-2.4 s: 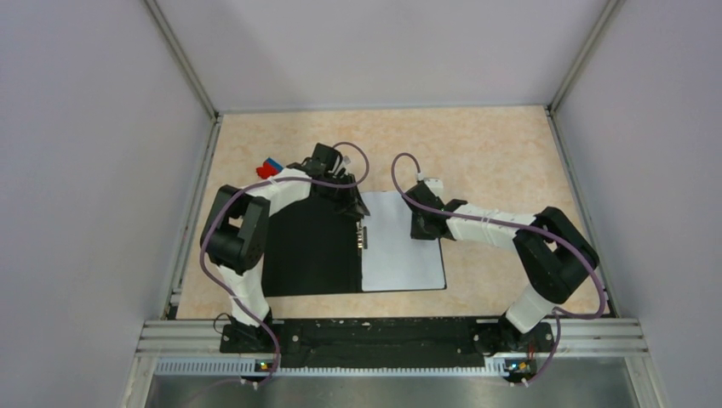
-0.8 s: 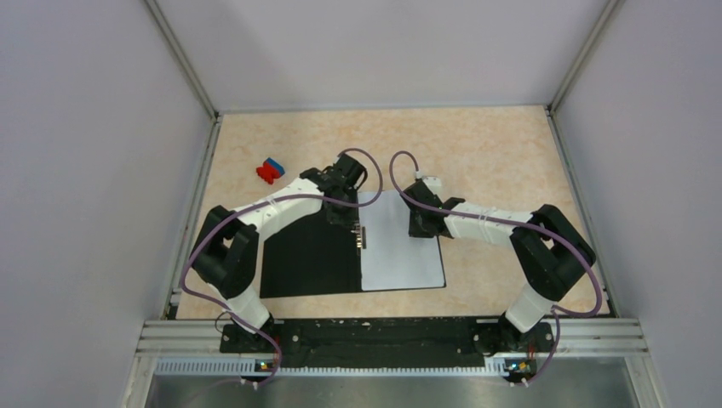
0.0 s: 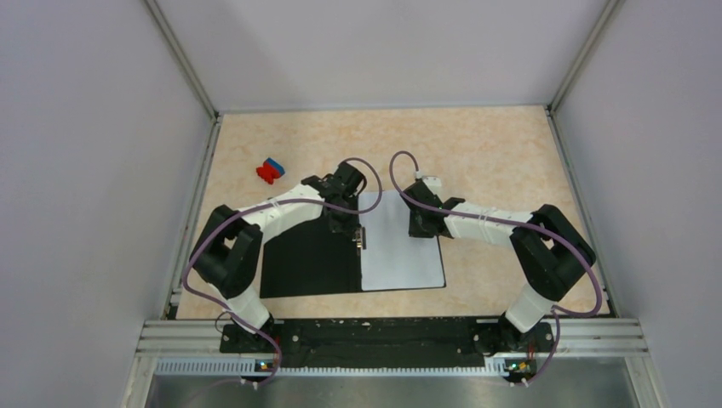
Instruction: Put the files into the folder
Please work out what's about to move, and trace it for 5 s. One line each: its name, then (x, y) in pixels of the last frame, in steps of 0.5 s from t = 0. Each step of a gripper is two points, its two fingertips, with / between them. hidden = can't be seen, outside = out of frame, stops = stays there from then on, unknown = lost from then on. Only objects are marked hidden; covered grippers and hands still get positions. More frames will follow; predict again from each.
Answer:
teal folder with black interior: (352, 242) (354, 242) (357, 241) (359, 240) (359, 240) (359, 240) (359, 240) (357, 238) (341, 228) (335, 223) (333, 222)
white paper sheets: (400, 240) (402, 240) (404, 240) (405, 240) (405, 240) (405, 240) (405, 240) (403, 237) (387, 226) (381, 223) (378, 223)
robot's left gripper: (354, 235)/(356, 235) (357, 242)/(357, 242) (362, 242)/(362, 242) (360, 243)/(360, 243) (360, 243)/(360, 243) (360, 243)/(360, 243) (359, 244)/(359, 244) (358, 244)/(358, 244) (343, 231)/(343, 231) (336, 227)/(336, 227) (338, 228)/(338, 228)
robot's right gripper: (414, 231)/(417, 231) (413, 231)/(417, 232) (409, 229)/(412, 229) (409, 226)/(412, 226) (423, 228)/(426, 228) (426, 232)/(429, 232) (426, 234)/(429, 234) stops

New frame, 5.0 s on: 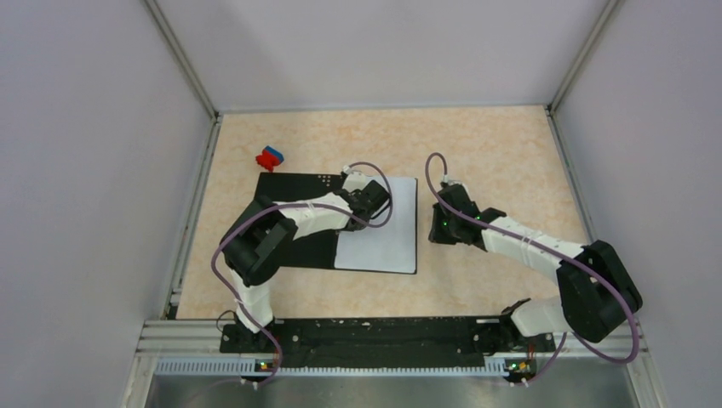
teal folder with black interior: (333, 222) (361, 225) (407, 237) (407, 237) (407, 237) (407, 237) (406, 236) (402, 233) stops
white paper sheets: (378, 223) (405, 225) (454, 241) (455, 241) (455, 241) (455, 241) (453, 240) (450, 238) stops
robot's left gripper: (338, 228)/(338, 228) (389, 226)/(389, 226) (411, 240)/(411, 240) (411, 240)/(411, 240) (411, 240)/(411, 240) (411, 240)/(411, 240) (411, 240)/(411, 240) (406, 236)/(407, 236) (401, 235)/(405, 235) (383, 230)/(393, 230) (382, 220)/(382, 220)
robot's right gripper: (431, 237)/(434, 237) (431, 236)/(435, 237) (426, 233)/(430, 233) (421, 249)/(424, 249) (416, 244)/(419, 245) (414, 244)/(416, 245) (414, 244)/(415, 244) (411, 241)/(411, 241) (410, 242)/(410, 242) (408, 239)/(408, 239) (408, 236)/(408, 236)

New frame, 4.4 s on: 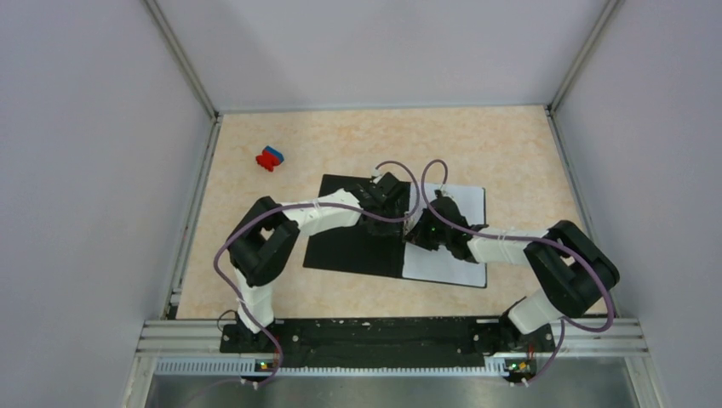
teal folder with black interior: (398, 230) (399, 229) (399, 228) (400, 228) (402, 229) (405, 231) (411, 232) stops
white paper sheets: (446, 234) (446, 234) (446, 234) (447, 234) (449, 238) (453, 238) (458, 238) stops
robot's left gripper: (386, 233)/(395, 233) (387, 219)/(387, 219) (380, 213)/(380, 213) (404, 223)/(404, 223) (406, 222)/(406, 222) (409, 225)/(409, 225) (406, 227)/(406, 227) (370, 194)/(370, 194) (339, 200)/(339, 200) (324, 206)/(324, 206) (317, 221)/(331, 215)
robot's right gripper: (408, 239)/(408, 239) (408, 236)/(408, 236) (408, 237)/(408, 237) (408, 236)/(408, 236) (408, 234)/(408, 234) (412, 237)/(415, 238) (418, 238)/(423, 239) (426, 226)/(436, 227) (418, 226)/(425, 226) stops

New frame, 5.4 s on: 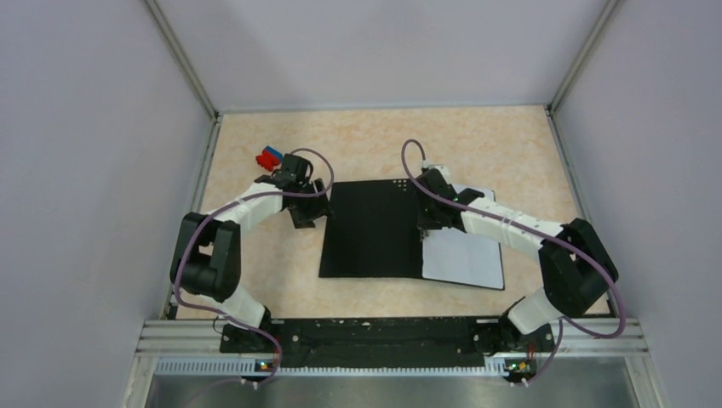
teal folder with black interior: (411, 233) (411, 233) (411, 233) (411, 233) (412, 233) (402, 232) (395, 231) (404, 230) (422, 231) stops
white paper sheets: (460, 237) (460, 236) (460, 235) (461, 234) (461, 234) (451, 236) (436, 240) (429, 241) stops
robot's left gripper: (314, 225)/(333, 217) (323, 229)/(342, 216) (314, 228)/(334, 215) (318, 236)/(338, 222) (325, 236)/(343, 221) (325, 213)/(342, 199) (326, 198)/(344, 184) (355, 205)/(376, 195) (388, 204)/(412, 201) (406, 206)/(432, 202) (414, 195)/(441, 192)
robot's right gripper: (422, 223)/(423, 223) (421, 223)/(421, 223) (421, 223)/(421, 223) (420, 224)/(420, 224) (420, 223)/(420, 223) (414, 227)/(414, 227) (380, 228)/(391, 229) (408, 206)/(426, 211) (455, 212)/(479, 221) (476, 217)/(505, 229) (490, 214)/(518, 230)

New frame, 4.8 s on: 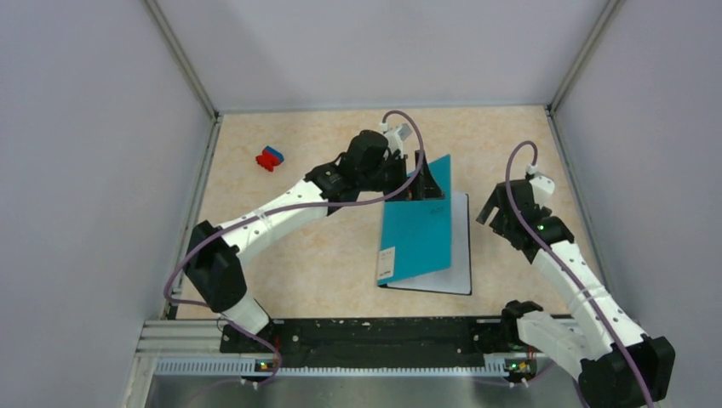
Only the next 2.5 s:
robot's left gripper: (417, 196)/(443, 194) (391, 200)/(419, 195) (353, 223)/(381, 215) (350, 220)/(378, 212) (335, 216)/(365, 210) (319, 197)/(350, 192)
robot's right gripper: (487, 215)/(516, 230) (482, 233)/(502, 243) (461, 226)/(475, 234) (449, 218)/(462, 225) (451, 199)/(478, 212) (454, 183)/(484, 196)

